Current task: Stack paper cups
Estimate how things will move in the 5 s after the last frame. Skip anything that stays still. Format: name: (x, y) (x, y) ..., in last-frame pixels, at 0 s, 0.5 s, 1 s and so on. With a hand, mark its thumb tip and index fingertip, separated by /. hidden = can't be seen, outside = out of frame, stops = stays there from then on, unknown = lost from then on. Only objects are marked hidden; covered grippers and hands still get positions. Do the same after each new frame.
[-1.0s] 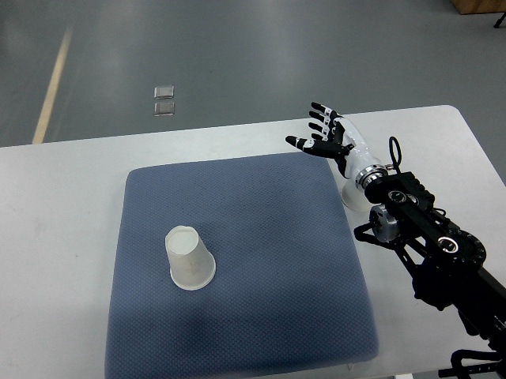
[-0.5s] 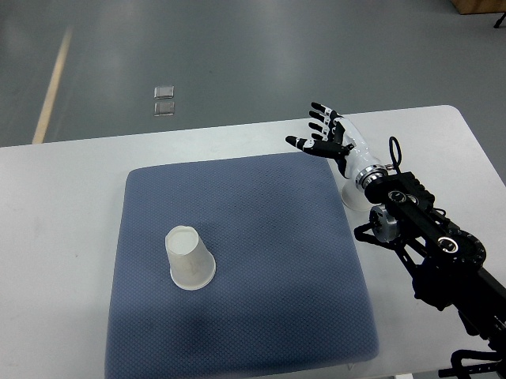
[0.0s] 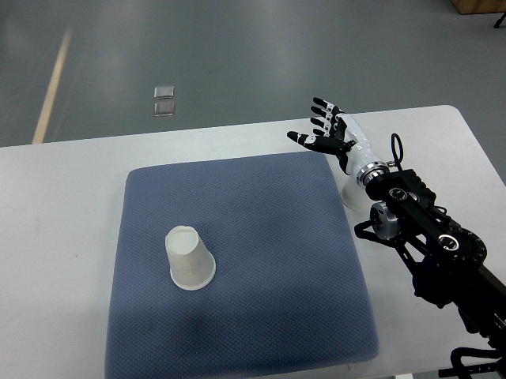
white paper cup: (362, 184) (362, 184) (362, 184) (362, 184) (362, 184) (362, 184) (361, 183) (340, 165) (315, 143) (290, 121) (163, 174)
five-fingered robot hand: (288, 134)/(314, 99) (285, 143)/(305, 101) (293, 154)/(302, 105) (342, 175)/(323, 121) (361, 188)/(331, 141) (377, 189)/(349, 144) (375, 184)/(351, 148) (355, 163)/(331, 131) (332, 139)/(306, 109) (308, 115)/(280, 87) (182, 161)/(137, 137)

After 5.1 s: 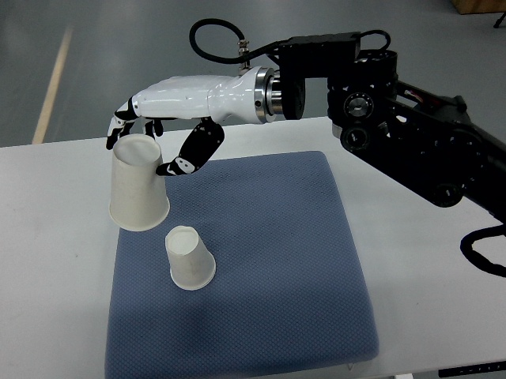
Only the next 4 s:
white paper cup: (138, 184) (148, 223) (160, 225) (171, 226) (178, 230) (183, 237) (187, 244) (187, 250) (187, 254)
five-fingered robot hand: (157, 171)/(108, 147) (162, 210)/(114, 195) (172, 213)/(126, 199) (182, 214)/(138, 202) (189, 218)/(144, 205) (196, 226)/(146, 210) (208, 211)/(166, 187) (227, 163)/(212, 121) (242, 124)/(249, 67)

